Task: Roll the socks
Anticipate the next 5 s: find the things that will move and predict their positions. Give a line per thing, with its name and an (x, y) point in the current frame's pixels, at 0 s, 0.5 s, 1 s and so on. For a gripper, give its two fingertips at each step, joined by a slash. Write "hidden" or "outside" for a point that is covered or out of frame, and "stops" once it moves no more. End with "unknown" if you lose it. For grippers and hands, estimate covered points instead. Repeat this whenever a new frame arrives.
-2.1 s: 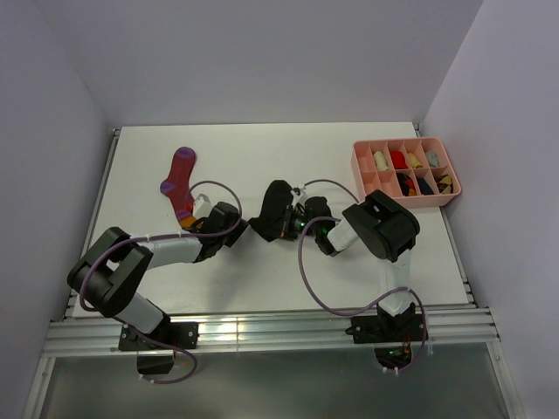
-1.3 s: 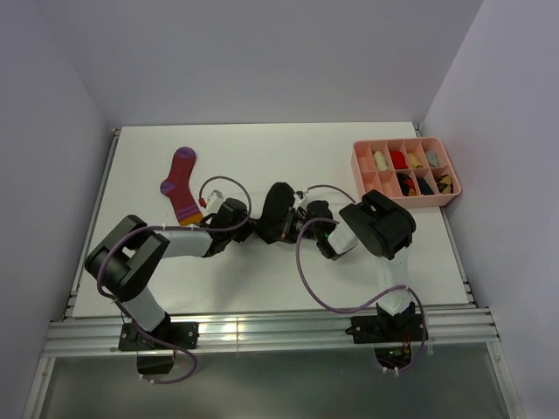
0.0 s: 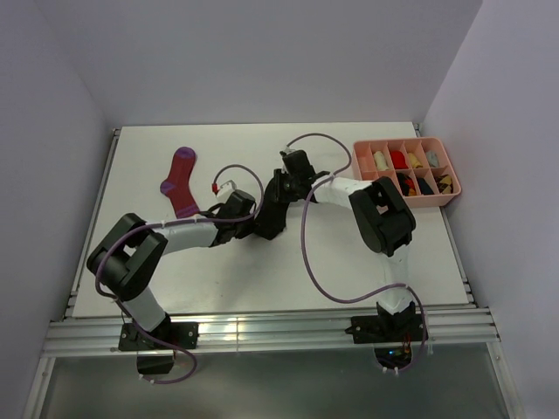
black sock: (273, 209) (279, 211) (280, 214) (284, 213) (285, 213) (271, 214) stops
robot's left gripper: (254, 227)/(255, 227) (261, 224)/(262, 224) (260, 225)/(262, 224) (260, 225)/(262, 225) (260, 226)/(261, 225) (246, 232)/(252, 228) (240, 238)/(252, 226) (248, 233)/(257, 224) (257, 230)/(258, 229) stops
robot's right gripper: (273, 199)/(279, 199) (277, 204)/(283, 203) (275, 228)/(285, 221) (265, 233)/(274, 225) (265, 236)/(266, 235) (264, 236)/(264, 236) (269, 235)/(269, 236) (269, 237)/(269, 237) (269, 237)/(269, 237) (270, 205)/(275, 205) (275, 207)/(281, 207)

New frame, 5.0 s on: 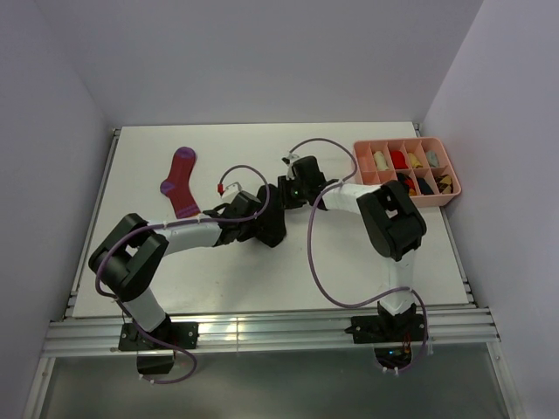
robot's right gripper: (275, 206)/(281, 205) (285, 207)/(292, 206) (270, 241)/(280, 231) (261, 246)/(270, 235) (265, 245)/(270, 238) (271, 228)/(279, 222) (269, 216)/(277, 212) (264, 212)/(272, 209) (264, 212)/(272, 209) (282, 225)/(290, 221) (269, 244)/(279, 234)

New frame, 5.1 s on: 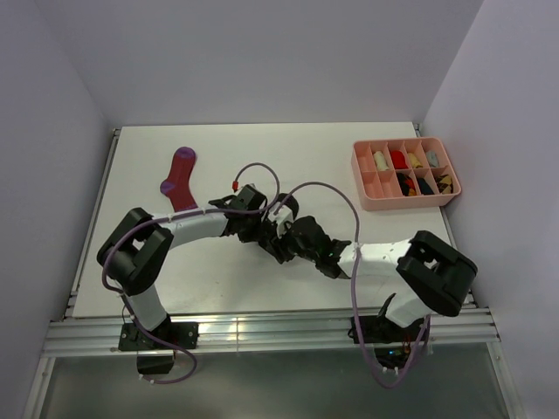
robot's left gripper: (261, 239)/(261, 239) (263, 237)/(263, 237) (257, 235)/(262, 233) (230, 239)/(243, 227) (247, 243)/(259, 233) (256, 241)/(263, 235) (263, 235)/(263, 235) (259, 235)/(259, 235) (259, 233)/(259, 233) (259, 233)/(259, 233) (252, 232)/(257, 230)
robot's right gripper: (267, 248)/(276, 238) (263, 252)/(272, 242) (268, 245)/(268, 245) (268, 245)/(268, 245) (267, 245)/(267, 245) (268, 244)/(268, 244) (271, 236)/(275, 236) (271, 244)/(279, 236) (263, 250)/(271, 239) (261, 247)/(267, 238) (261, 242)/(261, 242)

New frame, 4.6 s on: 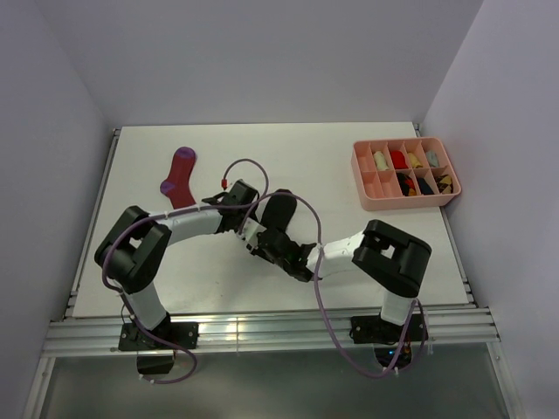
black sock: (277, 218) (272, 222) (269, 224) (268, 224) (270, 224) (270, 223) (272, 221) (273, 220) (269, 220) (263, 221) (259, 221)
robot's left gripper: (259, 232)/(259, 232) (248, 234)/(256, 230) (225, 239)/(241, 227) (242, 241)/(255, 231) (251, 237)/(254, 234) (255, 233)/(255, 233) (255, 233)/(255, 233) (256, 233)/(256, 233) (254, 233)/(256, 232) (234, 238)/(250, 226) (237, 242)/(250, 230)
robot's right gripper: (262, 245)/(266, 239) (260, 242)/(260, 242) (261, 243)/(261, 243) (263, 243)/(263, 243) (265, 243)/(265, 243) (268, 231)/(274, 227) (268, 247)/(275, 238) (264, 252)/(270, 242) (268, 242)/(268, 242) (271, 241)/(271, 241) (265, 242)/(265, 242)

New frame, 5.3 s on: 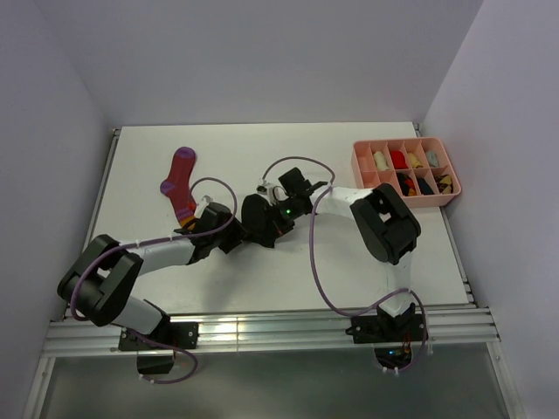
robot's left gripper: (240, 241)/(250, 231) (243, 239)/(251, 229) (234, 238)/(243, 228) (236, 216)/(242, 212) (243, 214)/(247, 212) (244, 214)/(248, 212) (245, 214)/(249, 212) (247, 214)/(251, 213) (247, 214)/(251, 213) (242, 210)/(253, 207) (223, 216)/(238, 202)

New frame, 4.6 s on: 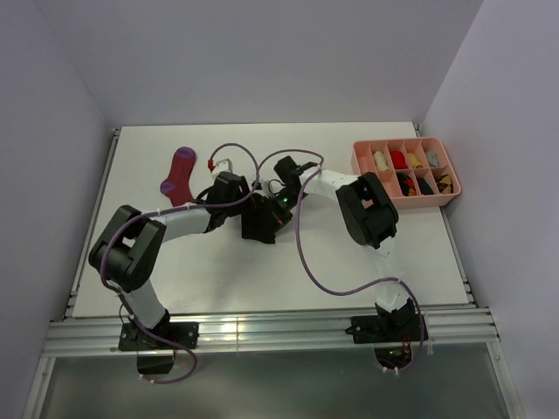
robot's left gripper: (235, 206)/(253, 200) (226, 238)/(239, 224) (233, 245)/(244, 232) (240, 239)/(243, 234) (243, 233)/(243, 233) (239, 225)/(239, 225) (241, 221)/(241, 221) (242, 222)/(243, 222) (242, 222)/(243, 222) (236, 220)/(242, 217) (222, 217)/(230, 212)
robot's right gripper: (266, 239)/(266, 239) (264, 242)/(264, 242) (260, 242)/(260, 242) (260, 242)/(260, 242) (264, 241)/(270, 235) (265, 236)/(274, 225) (245, 248)/(253, 232) (245, 246)/(251, 230) (249, 236)/(249, 234) (251, 235)/(251, 235) (256, 238)/(256, 238)

